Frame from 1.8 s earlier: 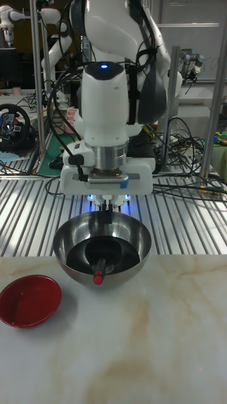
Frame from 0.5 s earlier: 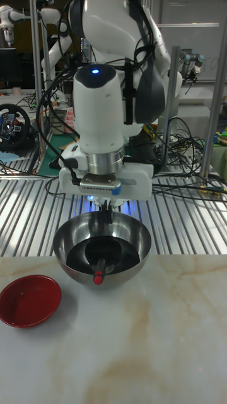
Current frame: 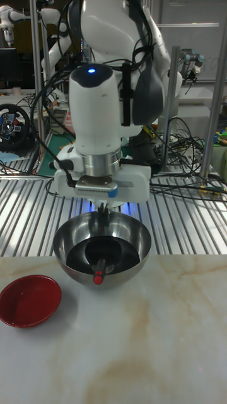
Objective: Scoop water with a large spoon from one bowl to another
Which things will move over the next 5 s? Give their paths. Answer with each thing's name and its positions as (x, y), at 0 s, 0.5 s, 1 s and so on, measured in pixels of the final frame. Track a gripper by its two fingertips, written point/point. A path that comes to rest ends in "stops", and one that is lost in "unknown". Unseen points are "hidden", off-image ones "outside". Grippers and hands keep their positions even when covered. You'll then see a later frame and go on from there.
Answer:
robot gripper: (103, 225)/(107, 226) (98, 228)/(103, 228) (94, 230)/(99, 231) (94, 231)/(99, 231) (93, 232)/(98, 233) (92, 238)/(97, 239) (93, 244)/(98, 245) (96, 249)/(100, 250) (98, 254)/(103, 255) (93, 254)/(108, 256) (88, 253)/(113, 257)

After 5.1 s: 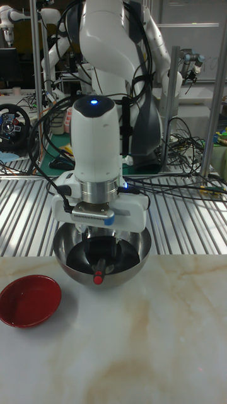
robot gripper: (87, 253)/(114, 257) (83, 253)/(117, 258) (81, 256)/(119, 261) (80, 261)/(119, 266) (79, 267)/(119, 272) (80, 266)/(119, 271) (81, 265)/(119, 269) (83, 263)/(120, 268) (83, 265)/(119, 269) (83, 266)/(119, 270) (83, 267)/(119, 270)

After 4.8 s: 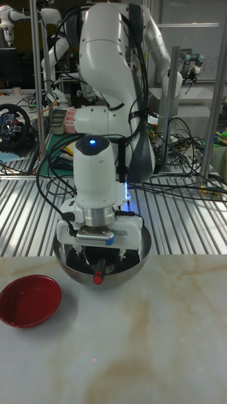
black ladle with red-tipped handle: (103, 256) (103, 256) (103, 256) (103, 256) (103, 257) (104, 257) (104, 256) (104, 255) (104, 253) (104, 247) (104, 242)
robot gripper: (83, 267)/(119, 270) (84, 267)/(118, 271) (85, 268)/(117, 271) (87, 269)/(116, 272) (91, 269)/(112, 272) (95, 269)/(108, 271) (95, 268)/(107, 270) (95, 267)/(107, 269) (95, 266)/(107, 267) (94, 259)/(106, 261) (93, 253)/(106, 255)

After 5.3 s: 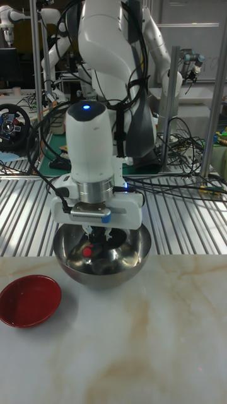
black ladle with red-tipped handle: (104, 239) (103, 239) (103, 240) (102, 239) (99, 238) (96, 238) (89, 238) (80, 239) (72, 240) (68, 242) (63, 243)
robot gripper: (92, 251)/(105, 253) (91, 251)/(104, 252) (89, 250)/(103, 252) (88, 250)/(101, 251) (85, 249)/(99, 250) (81, 248)/(95, 249) (74, 247)/(88, 250) (66, 247)/(79, 251) (58, 247)/(71, 252) (53, 248)/(66, 253) (48, 250)/(61, 254)

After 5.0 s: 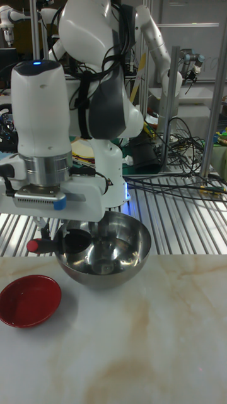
black ladle with red-tipped handle: (63, 243) (60, 244) (57, 245) (57, 246) (57, 246) (58, 247) (54, 249) (51, 251) (41, 258) (29, 266) (19, 272)
robot gripper: (48, 250)/(61, 254) (45, 251)/(58, 256) (42, 253)/(56, 257) (42, 253)/(56, 258) (42, 253)/(55, 258) (43, 253)/(54, 259) (39, 255)/(51, 261) (35, 258)/(48, 264) (24, 265)/(38, 272) (11, 274)/(25, 281) (1, 281)/(15, 288)

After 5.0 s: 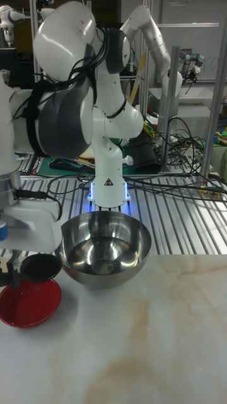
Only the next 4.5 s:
black ladle with red-tipped handle: (19, 272) (15, 276) (12, 280) (10, 285) (11, 286) (11, 288) (9, 290) (7, 291) (5, 291) (3, 292)
robot gripper: (1, 281)/(15, 288) (0, 285)/(9, 292) (0, 289)/(7, 296) (0, 294)/(5, 301) (0, 295)/(8, 302) (0, 296)/(8, 303) (0, 298)/(8, 305) (0, 299)/(6, 306) (0, 300)/(3, 307) (0, 301)/(1, 308)

